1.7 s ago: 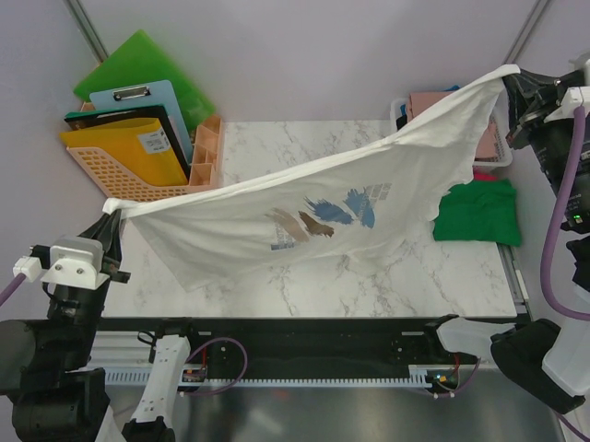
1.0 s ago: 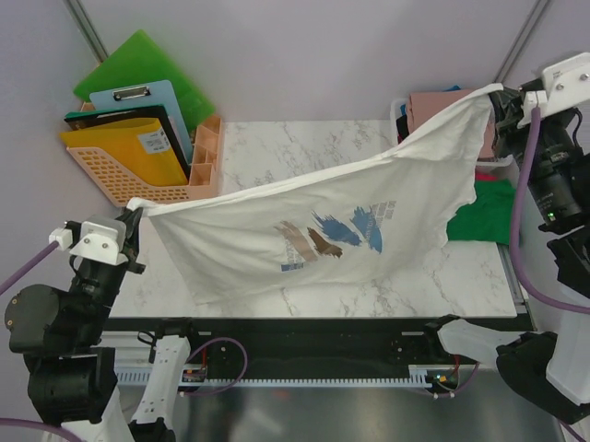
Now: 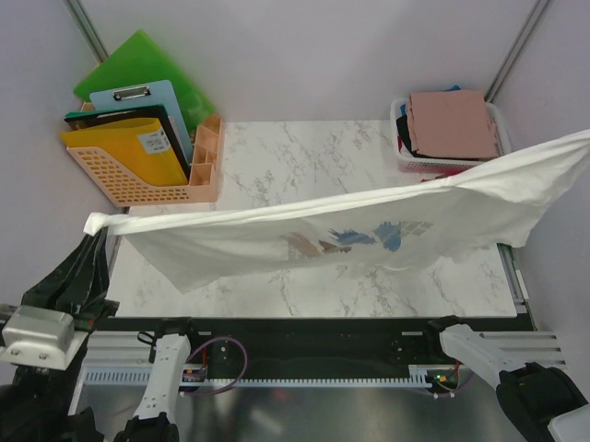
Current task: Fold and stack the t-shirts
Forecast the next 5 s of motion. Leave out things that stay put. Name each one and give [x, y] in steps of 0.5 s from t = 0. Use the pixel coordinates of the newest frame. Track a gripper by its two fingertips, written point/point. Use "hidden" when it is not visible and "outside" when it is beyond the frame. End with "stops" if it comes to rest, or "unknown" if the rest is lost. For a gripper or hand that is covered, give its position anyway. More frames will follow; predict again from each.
white printed t-shirt: [360, 227] [332, 249] [307, 242] [300, 223] [300, 227] [300, 227] [300, 227] [302, 230] [309, 237] stops
robot's left gripper: [102, 216]/[102, 216] [133, 193]/[133, 193] [176, 177]/[176, 177] [175, 191]/[195, 196] [175, 200]/[198, 209] [206, 229]/[225, 238] [209, 223]/[233, 235] [220, 234]/[243, 246] [221, 242]/[243, 253] [220, 243]/[243, 254] [215, 233]/[238, 246]
robot's right gripper: outside [565, 75]/[565, 75] [406, 109]/[406, 109] [373, 115]/[392, 105] [367, 139]/[395, 126] [362, 227]/[383, 210] [342, 223]/[363, 205] [338, 228]/[359, 212] [352, 249]/[373, 231] [366, 251]/[389, 234] [386, 245]/[412, 231]

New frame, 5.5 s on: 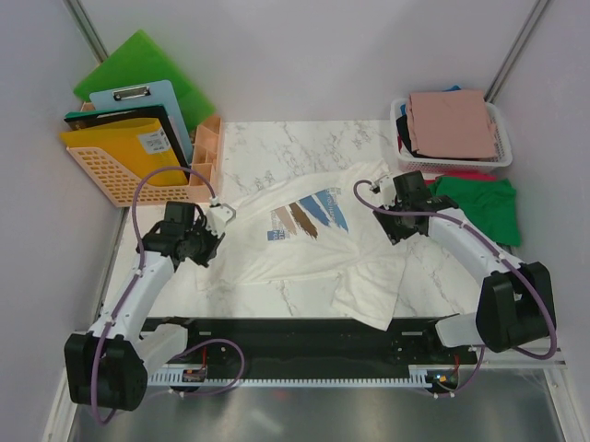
robot's left gripper: [215, 254]/[215, 254] [204, 282]/[204, 282] [198, 281]/[198, 281] [183, 270]/[183, 270] [184, 233]/[184, 233] [177, 220]/[179, 220] [191, 194]/[221, 208] [208, 207]/[233, 217] [211, 216]/[235, 226] [212, 222]/[236, 232] [211, 224]/[235, 233]
robot's right gripper: [389, 238]/[404, 228] [387, 241]/[401, 232] [383, 245]/[395, 237] [383, 244]/[396, 236] [390, 217]/[405, 208] [399, 208]/[418, 198] [356, 185]/[379, 169] [347, 201]/[364, 193] [359, 193]/[376, 188] [357, 198]/[374, 194] [365, 194]/[365, 194]

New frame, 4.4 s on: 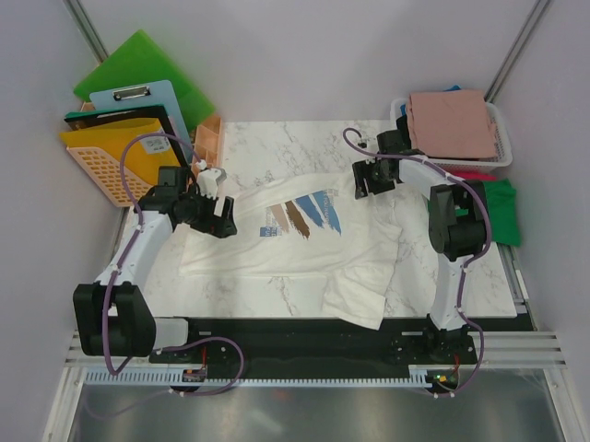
white printed t-shirt: [304, 237] [304, 237] [304, 237] [304, 237] [304, 237] [304, 237] [304, 237] [302, 238] [297, 240] [295, 241] [294, 244]
robot's left gripper: [212, 222]/[236, 231] [212, 224]/[235, 233] [210, 224]/[235, 233] [201, 236]/[225, 243] [200, 231]/[218, 236] [197, 224]/[213, 229] [205, 223]/[205, 223] [195, 217]/[195, 217] [175, 217]/[175, 217] [177, 219]/[177, 219] [179, 221]/[179, 221]
robot's right gripper: [357, 197]/[374, 192] [363, 195]/[367, 193] [366, 197]/[366, 197] [365, 192]/[365, 192] [363, 194]/[363, 194] [363, 194]/[363, 194] [363, 194]/[363, 194] [363, 195]/[363, 195] [363, 197]/[363, 197] [363, 196]/[363, 196] [365, 192]/[365, 192]

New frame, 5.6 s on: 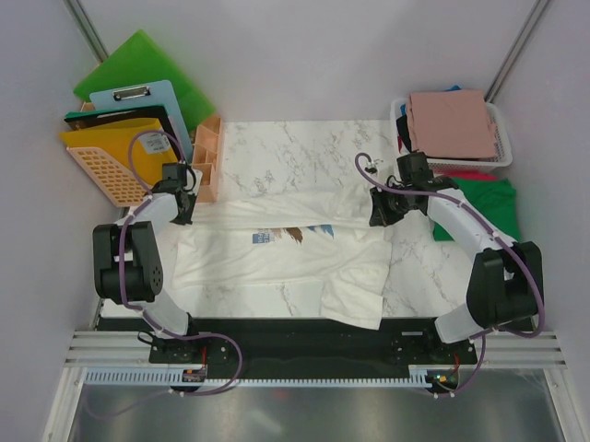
robot's right gripper: [371, 223]/[371, 223] [360, 218]/[375, 211] [366, 215]/[376, 209] [356, 240]/[369, 234] [354, 229]/[361, 226] [346, 228]/[346, 228] [345, 232]/[361, 219] [364, 230]/[377, 221] [375, 230]/[381, 226] [386, 225]/[386, 225] [388, 234]/[403, 224]

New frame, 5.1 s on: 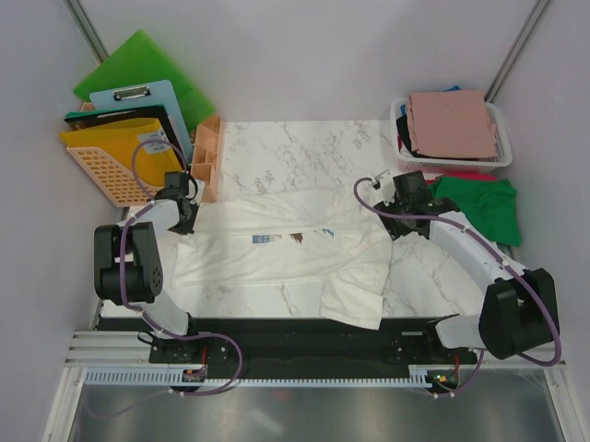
robot's left gripper: [182, 232]/[182, 232] [181, 233]/[181, 233] [181, 232]/[181, 232] [182, 233]/[182, 233] [182, 233]/[182, 233] [168, 224]/[188, 230] [165, 224]/[188, 231] [165, 226]/[188, 232] [166, 227]/[189, 234] [158, 221]/[182, 228] [149, 204]/[177, 209]
robot's right gripper: [390, 231]/[404, 223] [364, 210]/[372, 206] [356, 196]/[356, 196] [377, 182]/[378, 182] [374, 197]/[391, 192] [385, 214]/[406, 204] [378, 220]/[395, 211] [362, 178]/[377, 175] [378, 175]/[394, 172] [383, 192]/[399, 189] [379, 189]/[401, 179]

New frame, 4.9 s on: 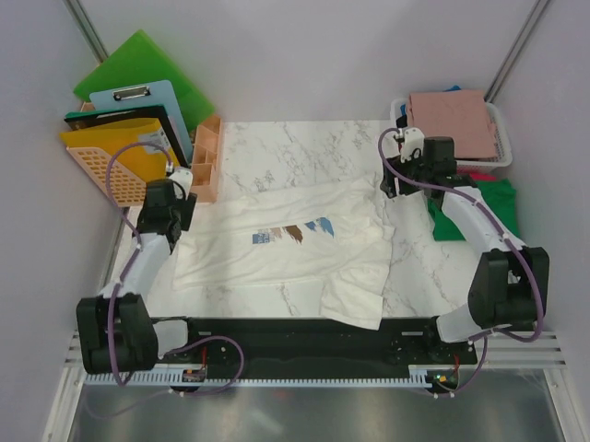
white printed t-shirt: [296, 243] [296, 243] [296, 243] [319, 239] [339, 235] stops
robot's left gripper: [153, 210]/[179, 216] [127, 190]/[166, 191] [132, 201]/[169, 202] [135, 202]/[171, 204] [141, 204]/[177, 207] [152, 207]/[186, 213] [201, 208]/[226, 218] [216, 215]/[237, 218] [238, 199]/[259, 210] [256, 213]/[274, 223] [260, 211]/[278, 219]
robot's right gripper: [382, 186]/[402, 178] [335, 226]/[354, 209] [337, 214]/[359, 201] [358, 214]/[382, 202] [388, 210]/[413, 201] [425, 136]/[467, 123] [425, 175]/[465, 167] [434, 171]/[476, 164] [422, 182]/[459, 174] [404, 205]/[434, 198] [406, 216]/[426, 211]

